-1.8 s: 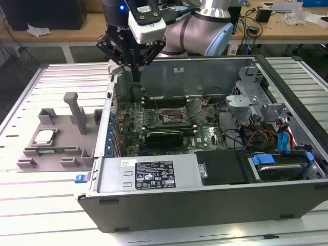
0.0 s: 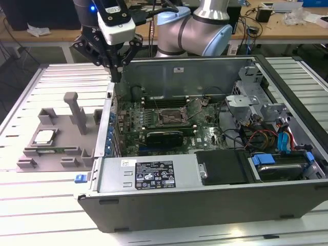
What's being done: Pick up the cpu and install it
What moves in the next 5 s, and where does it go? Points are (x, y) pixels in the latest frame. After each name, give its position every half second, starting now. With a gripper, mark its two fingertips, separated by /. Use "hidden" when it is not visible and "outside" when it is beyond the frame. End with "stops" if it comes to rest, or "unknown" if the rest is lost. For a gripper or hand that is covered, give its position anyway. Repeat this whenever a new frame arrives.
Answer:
gripper: (119, 80)/(119, 80) (112, 80)/(112, 80) (102, 81)/(102, 81) (92, 81)/(92, 81) (88, 81)/(88, 81) (80, 81)/(80, 81) (72, 81)/(72, 81) (65, 81)/(65, 81) (60, 82)/(60, 82) (52, 85)/(52, 85) (48, 87)/(48, 87)

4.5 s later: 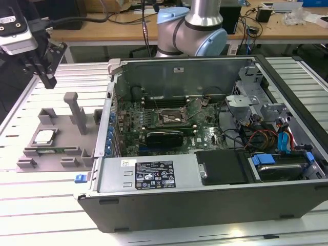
gripper: (52, 85)/(52, 85) (48, 87)/(48, 87) (44, 87)/(44, 87) (41, 88)/(41, 88) (39, 89)/(39, 89) (39, 93)/(38, 93) (39, 98)/(39, 98) (39, 99)/(39, 99) stops

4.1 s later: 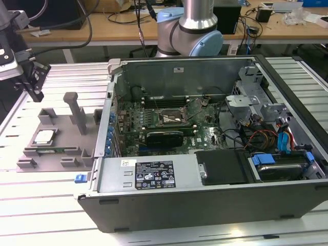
gripper: (39, 99)/(39, 99) (38, 99)/(38, 99) (37, 101)/(37, 101) (37, 104)/(37, 104) (37, 108)/(37, 108) (37, 111)/(37, 111) (37, 116)/(37, 116) (36, 118)/(36, 118) (37, 122)/(37, 122) (37, 124)/(37, 124) (38, 128)/(38, 128)

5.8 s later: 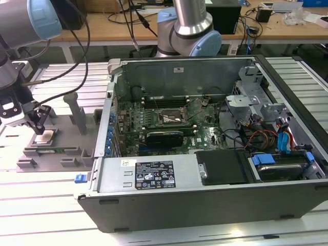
gripper: (41, 132)/(40, 132) (43, 134)/(42, 134) (46, 134)/(39, 135) (51, 134)/(33, 134) (53, 133)/(31, 134) (54, 135)/(33, 135) stops

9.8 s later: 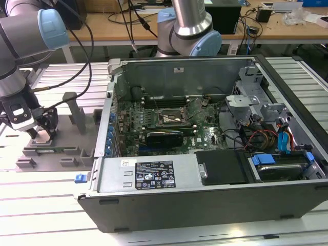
silver square CPU: (43, 136) (43, 136) (42, 135) (40, 132) (37, 129) (32, 121) (28, 115) (22, 106) (15, 97) (11, 88) (6, 79)
gripper: (52, 135)/(36, 136) (52, 135)/(36, 136) (52, 135)/(36, 135) (49, 131)/(33, 132) (47, 127)/(30, 127) (42, 120)/(25, 120) (38, 112)/(20, 113) (35, 106)/(16, 107) (28, 96)/(9, 96) (22, 84)/(1, 85) (16, 75)/outside

